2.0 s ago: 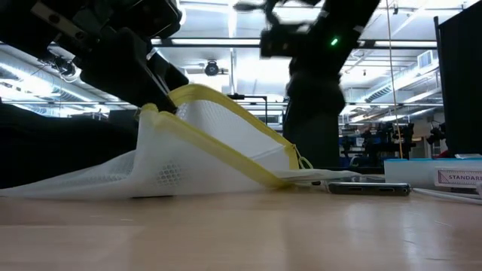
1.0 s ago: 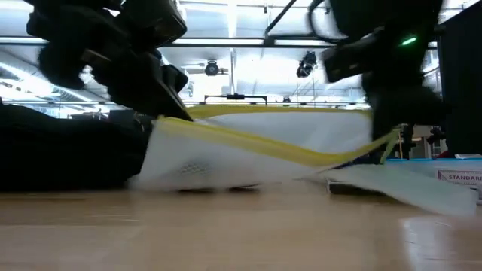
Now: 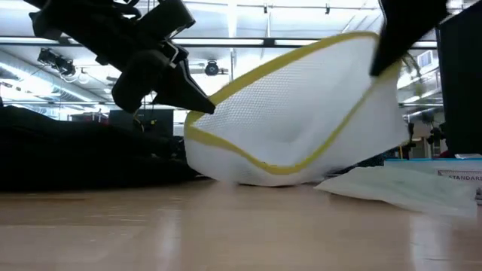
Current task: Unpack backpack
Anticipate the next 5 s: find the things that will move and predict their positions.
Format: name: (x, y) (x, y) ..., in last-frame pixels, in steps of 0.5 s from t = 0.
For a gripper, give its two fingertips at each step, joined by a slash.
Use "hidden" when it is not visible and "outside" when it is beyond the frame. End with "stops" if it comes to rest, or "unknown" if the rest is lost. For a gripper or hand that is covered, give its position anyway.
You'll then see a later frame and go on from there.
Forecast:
white mesh pouch with yellow trim: (297, 120) (293, 120) (291, 121) (296, 124) (305, 128) (299, 135) (283, 146) (275, 151) (284, 148) (285, 145) (286, 143)
pink USB charger: (273, 172) (273, 172) (274, 172) (277, 174) (277, 175) (276, 175) (270, 175) (264, 175) (275, 166) (288, 145) (300, 133)
black wall charger: (249, 172) (251, 172) (249, 172) (246, 172) (246, 172) (243, 172) (236, 172) (229, 172) (225, 172) stops
lavender-blue wipes packet: hidden hidden hidden hidden (315, 173) (312, 173) (305, 174) (300, 174) hidden hidden hidden
flat greenish-white packet: (403, 190) (403, 190) (403, 190) (404, 190) (407, 191) (405, 189) (405, 187) (410, 193) (410, 193) (412, 197) (414, 202)
left gripper: (212, 114)/(215, 108) (213, 111)/(217, 105) (213, 113)/(217, 107) (212, 116)/(216, 109) (212, 116)/(216, 109) (213, 115)/(216, 109) (213, 117)/(217, 110) (212, 119)/(215, 112) (208, 122)/(212, 116) stops
right gripper: (371, 74)/(376, 77) (342, 65)/(348, 68) (338, 70)/(345, 74) (347, 74)/(353, 77) (302, 79)/(308, 82) (250, 122)/(263, 122) (250, 165)/(271, 159) (242, 176)/(264, 175) (256, 172)/(269, 173) (278, 154)/(290, 160) (293, 137)/(305, 148)

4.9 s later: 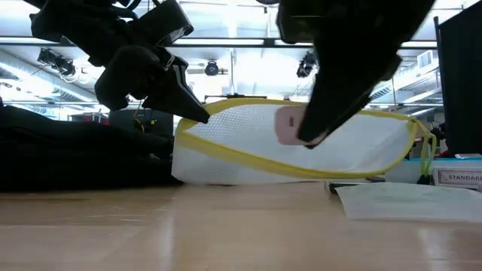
white mesh pouch with yellow trim: (286, 143) (288, 142) (285, 142) (275, 148) (267, 149) (260, 152) (265, 150) (270, 147) (273, 146) (274, 144) (273, 142)
pink USB charger: (300, 126) (300, 184) (300, 184) (300, 184) (300, 184) (300, 184) (300, 184) (300, 184) (307, 184) (311, 184) (311, 184)
black wall charger: (221, 172) (221, 172) (221, 172) (218, 172) (215, 172) (211, 172) (232, 151) (252, 129) (253, 154) (248, 178) (247, 178)
lavender-blue wipes packet: hidden hidden hidden hidden (285, 172) (267, 172) hidden hidden hidden hidden hidden
slim grey USB hub: (366, 188) (366, 188) (366, 188) (366, 188) (366, 188) (366, 188) (366, 188) (366, 188) (345, 187) (331, 186) (327, 185)
left gripper: (206, 124)/(210, 117) (209, 119)/(214, 112) (214, 114)/(218, 108) (213, 117)/(217, 110) (213, 117)/(217, 110) (211, 117)/(215, 111) (209, 120)/(213, 114) (207, 122)/(211, 116) (206, 123)/(210, 117) (208, 118)/(212, 111) (207, 115)/(211, 109)
right gripper: (297, 138)/(310, 148) (263, 132)/(278, 143) (224, 126)/(241, 132) (222, 164)/(236, 170) (202, 163)/(215, 169) (203, 172)/(215, 177) (228, 154)/(238, 160) (252, 137)/(260, 142) (253, 139)/(262, 145) (230, 130)/(245, 137) (218, 122)/(234, 129)

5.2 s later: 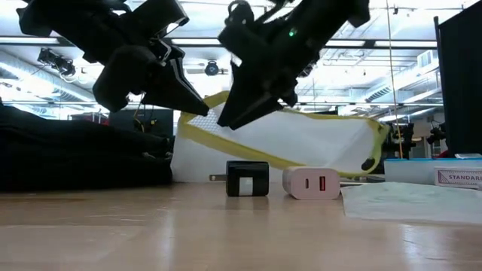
white mesh pouch with yellow trim: (271, 142) (266, 144) (261, 146) (260, 147) (271, 143) (271, 143) (261, 145) (259, 147) (263, 146) (268, 144) (271, 144)
black wall charger: (247, 178) (247, 178) (247, 178) (247, 178) (247, 178) (247, 178) (247, 178) (247, 178) (244, 181) (240, 184) (238, 187)
slim grey USB hub: (324, 185) (321, 185) (318, 185) (316, 184) (316, 184) (316, 184) (316, 184) (316, 184) (315, 184) (312, 184) (310, 184)
right gripper: (218, 124)/(233, 129) (224, 140)/(237, 145) (229, 155)/(242, 160) (234, 158)/(245, 163) (239, 114)/(243, 118) (242, 142)/(247, 145) (247, 163)/(258, 166) (255, 172)/(264, 174) (253, 147)/(260, 151) (246, 107)/(254, 114) (239, 105)/(249, 113)

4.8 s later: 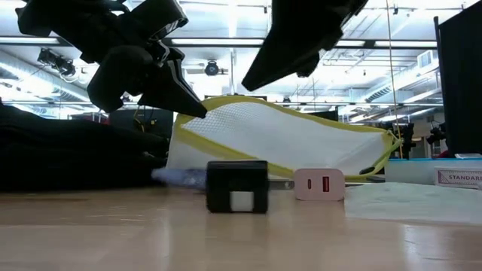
white mesh pouch with yellow trim: (271, 143) (270, 146) (270, 148) (274, 150) (286, 152) (281, 152) (276, 152) (279, 152) (291, 152) (300, 151) (296, 150)
pink USB charger: (319, 184) (319, 184) (319, 184) (319, 185) (321, 187) (326, 189) (330, 190) (331, 190) (333, 191) (337, 192) (340, 193)
lavender-blue wipes packet: (205, 178) (202, 181) (202, 181) (205, 183) (212, 187) (206, 188) (199, 190) stops
flat greenish-white packet: (416, 202) (416, 202) (416, 202) (417, 202) (419, 203) (424, 205) (428, 206) (429, 206) (431, 207) (435, 208) (437, 209)
left gripper: (204, 118)/(208, 111) (210, 109)/(214, 102) (203, 104)/(209, 95) (195, 112)/(202, 105) (190, 135)/(197, 139) (184, 134)/(191, 133) (178, 133)/(184, 128) (179, 158)/(185, 151) (197, 174)/(206, 166) (206, 175)/(217, 167) (206, 172)/(214, 165)
right gripper: (242, 83)/(250, 91) (234, 138)/(248, 146) (239, 162)/(252, 167) (252, 172)/(264, 175) (270, 173)/(285, 176) (273, 166)/(292, 171) (276, 159)/(298, 167) (269, 148)/(290, 159) (267, 156)/(285, 164) (265, 172)/(283, 177) (260, 166)/(278, 172)

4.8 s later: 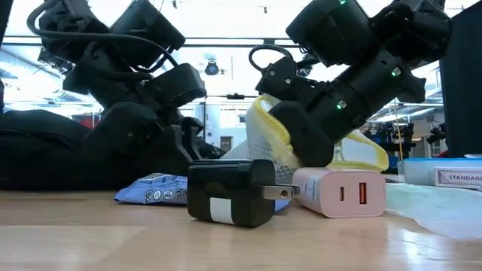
white mesh pouch with yellow trim: (300, 151) (290, 149) (283, 148) (281, 148) (286, 148) (292, 150) (298, 152) (294, 159) (291, 166) (288, 172) (288, 172)
small light teal pack: hidden hidden hidden hidden hidden hidden hidden hidden hidden (394, 173) (384, 179)
left gripper: (205, 175)/(214, 167) (208, 169)/(214, 162) (208, 169)/(214, 162) (212, 173)/(218, 167) (218, 172)/(224, 166) (217, 172)/(223, 166) (215, 172)/(221, 166) (211, 166)/(216, 161) (206, 161)/(211, 156) (197, 155)/(203, 150) (174, 150)/(179, 144)
right gripper: (264, 170)/(282, 176) (254, 159)/(271, 167) (246, 152)/(261, 160) (241, 154)/(255, 161) (248, 158)/(260, 163) (269, 161)/(279, 165) (290, 164)/(297, 167) (303, 142)/(310, 146) (316, 121)/(323, 125) (322, 98)/(328, 105) (296, 75)/(300, 89)

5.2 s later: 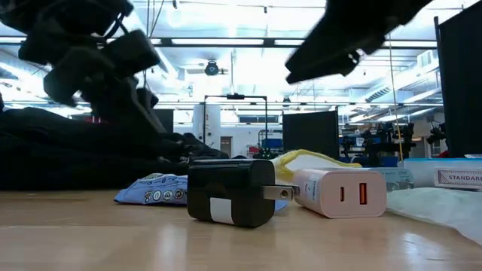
white mesh pouch with yellow trim: (288, 172) (235, 170) (239, 169) (245, 158) (252, 146) (255, 109) (245, 117) (235, 115) stops
small light teal pack: (380, 181) (380, 181) (379, 181) (373, 181) (366, 181) stops
black backpack: (98, 152) (90, 153) stops
left gripper: (164, 148)/(170, 142) (121, 151)/(129, 146) (148, 100)/(152, 94) (148, 104)/(154, 99) (148, 109)/(155, 104) (143, 100)/(149, 94) (144, 75)/(172, 62) (162, 52)/(196, 44) (192, 43)/(216, 35) (238, 69)/(239, 52) (241, 90)/(243, 80)
right gripper: (285, 66)/(288, 82) (266, 67)/(272, 80) (277, 108)/(282, 111) (278, 108)/(282, 111) (279, 108)/(283, 111) (269, 18)/(274, 19) (256, 20)/(263, 24) (242, 19)/(249, 25) (238, 23)/(246, 29) (234, 26)/(242, 32) (233, 27)/(241, 34)

